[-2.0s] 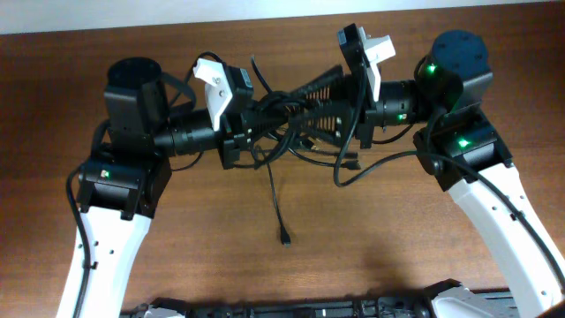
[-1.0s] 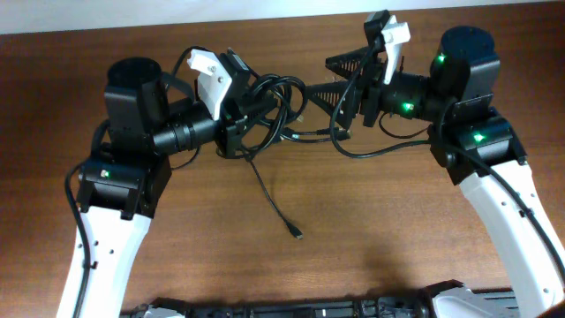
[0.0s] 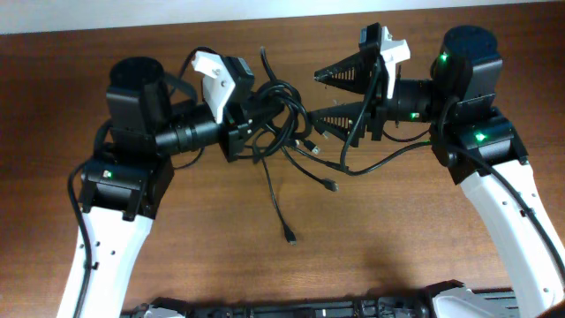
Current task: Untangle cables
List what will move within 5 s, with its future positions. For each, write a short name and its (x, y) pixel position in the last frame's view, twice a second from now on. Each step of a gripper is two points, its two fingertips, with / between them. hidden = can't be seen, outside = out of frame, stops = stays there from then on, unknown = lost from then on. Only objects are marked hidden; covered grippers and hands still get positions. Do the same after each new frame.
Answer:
black cable with large plug: (282, 124) (295, 131) (305, 137) (310, 137) (311, 128) (313, 121) (316, 115) (322, 113) (340, 124) (344, 125) (360, 125)
thin black cable: (275, 148) (283, 152) (290, 155) (286, 164) (283, 159) (292, 150) (304, 140) (317, 136) (333, 148) (336, 146) (354, 143)
thin black cable: (282, 131) (291, 137) (298, 141) (303, 143) (305, 137) (308, 135) (313, 135) (321, 137) (339, 148) (342, 145) (358, 146)
robot's left gripper: (281, 104)/(282, 104) (292, 111)/(292, 112) (304, 120)/(305, 121) (308, 121)/(309, 122) (312, 129)/(312, 129) (302, 130)/(302, 131) (293, 114)/(293, 115) (314, 126)/(314, 126) (331, 129)/(331, 130) (335, 126)/(335, 127) (357, 145)/(357, 145)
robot's right gripper: (309, 115)/(315, 78) (307, 109)/(314, 78) (307, 107)/(315, 77) (311, 97)/(325, 79) (312, 92)/(328, 77) (382, 61)/(400, 56) (366, 87)/(380, 62) (363, 97)/(371, 67) (351, 109)/(354, 75) (346, 103)/(355, 71) (351, 76)/(383, 58)

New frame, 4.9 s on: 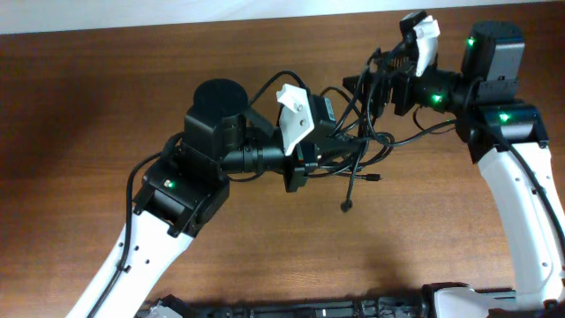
black cable with large plug: (360, 128) (358, 115) (321, 144) (327, 129) (347, 138) (368, 143) (387, 142) (383, 142) (352, 121) (312, 111) (306, 124)
thin black cable: (356, 146) (349, 134) (316, 157) (324, 140) (343, 148) (364, 156) (379, 165) (362, 174) (315, 131) (272, 117) (279, 124)
thin black cable: (360, 148) (350, 137) (320, 152) (327, 137) (346, 146) (368, 158) (388, 172) (376, 172) (322, 128) (277, 105) (287, 110)
robot's left gripper: (357, 145)/(357, 146) (339, 131)/(339, 131) (311, 131)/(311, 131) (315, 123)/(315, 123) (326, 124)/(326, 124) (363, 143)/(363, 143) (390, 176)/(390, 176) (376, 166)/(376, 166) (309, 109)/(309, 109) (254, 73)/(254, 73) (285, 90)/(285, 90)
robot's right gripper: (348, 79)/(376, 59) (385, 66)/(422, 57) (408, 79)/(444, 74) (390, 106)/(397, 72) (372, 119)/(372, 79) (365, 114)/(372, 77) (372, 81)/(404, 63) (389, 79)/(429, 68) (391, 89)/(432, 80) (372, 105)/(403, 87) (367, 119)/(366, 87)

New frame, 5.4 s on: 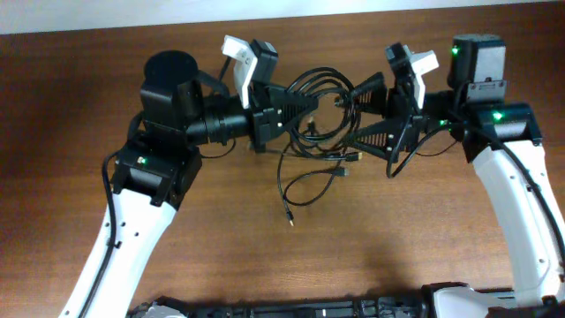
black cable with large plug: (320, 137) (325, 141) (321, 141) (329, 141) (340, 141) (344, 136) (343, 134) (340, 134) (340, 132) (340, 131) (313, 95)
thin black cable: (311, 137) (313, 144) (311, 148) (317, 157) (325, 168) (328, 167) (328, 166) (325, 163) (324, 162) (323, 161) (304, 114)
thin black cable: (318, 122) (321, 128) (319, 128) (330, 122) (344, 115) (353, 107) (352, 106) (346, 108) (344, 108) (343, 108) (312, 81)
robot's left gripper: (315, 101)/(315, 101) (327, 109)/(327, 110) (302, 82)/(307, 86) (290, 88)/(296, 91) (283, 92)/(300, 100) (282, 94)/(312, 105) (296, 105)/(321, 96) (318, 108)/(330, 104) (328, 115)/(341, 110) (324, 104)/(324, 104) (300, 68)/(300, 68)
robot's right gripper: (345, 137)/(336, 102) (330, 127)/(330, 126) (328, 120)/(328, 120) (334, 92)/(335, 92) (360, 88)/(360, 88) (376, 74)/(377, 74) (368, 78)/(368, 78) (357, 87)/(357, 87) (355, 89)/(355, 89) (366, 97)/(366, 97) (389, 121)/(398, 124)

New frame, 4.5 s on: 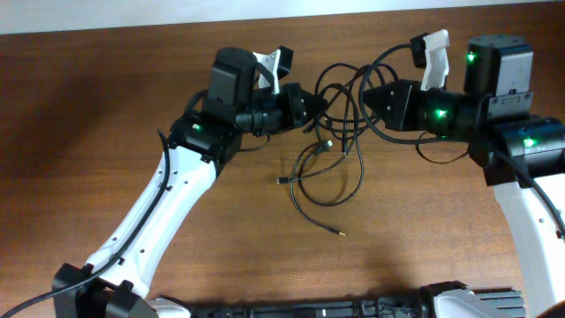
black cable with large plug: (340, 131) (313, 95) (289, 110) (303, 128) (307, 131) (307, 131) (307, 131) (309, 132) (312, 133) (314, 133) (333, 116)
thin black cable: (323, 161) (304, 114) (278, 130) (279, 140) (281, 141) (281, 141) (281, 141) (281, 141) (282, 141) (283, 141) (296, 136)
thin black cable: (343, 108) (312, 81) (290, 103) (297, 132) (300, 137) (300, 137) (300, 137) (300, 137) (301, 137) (302, 137) (320, 125)
robot's left gripper: (324, 104)/(324, 104) (300, 68)/(300, 68) (259, 46)/(267, 43) (243, 70)/(274, 60) (181, 106)/(230, 102) (169, 117)/(220, 112) stops
robot's right gripper: (366, 97)/(366, 97) (389, 121)/(398, 124) (385, 115)/(423, 127) (382, 114)/(427, 128) (366, 112)/(407, 126) (341, 122)/(374, 132) (338, 124)/(366, 129) (342, 132)/(363, 136) (353, 132)/(357, 133) (351, 133)/(351, 133) (360, 91)/(360, 91)

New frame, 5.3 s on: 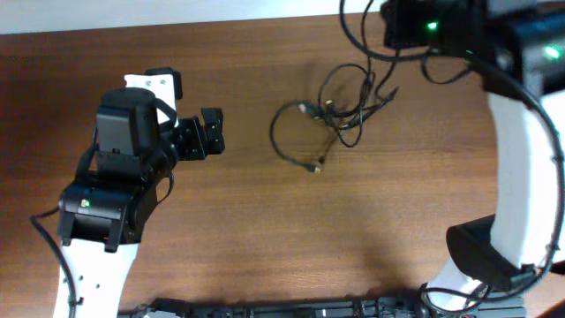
black cable with large plug: (358, 88) (392, 70) (426, 52) (512, 135) (550, 166) (554, 162) (553, 171) (547, 179) stops
thin black cable: (313, 128) (327, 137) (340, 145) stops
thin black cable: (346, 106) (357, 120) (369, 134) stops
robot's right gripper: (384, 8)/(384, 8) outside outside outside outside outside outside outside (418, 104)/(449, 108) (369, 134)/(397, 131) (375, 136)/(404, 131)

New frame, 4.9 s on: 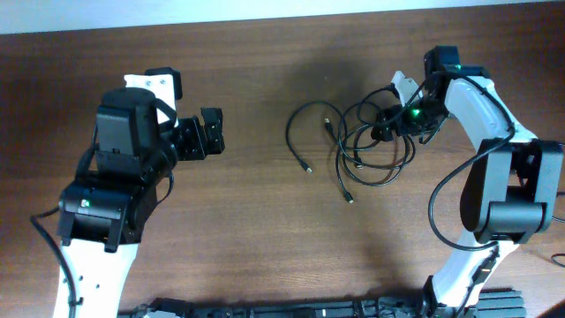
thin black cable: (343, 147) (331, 152) (333, 141) (354, 106) (375, 71) (400, 44) (494, 54) (527, 88) (534, 114) (527, 112) (518, 102)
robot's right gripper: (373, 135)/(403, 131) (379, 151)/(396, 149) (374, 144)/(374, 145) (413, 34)/(413, 34) outside outside outside outside outside outside (538, 96)/(543, 101)

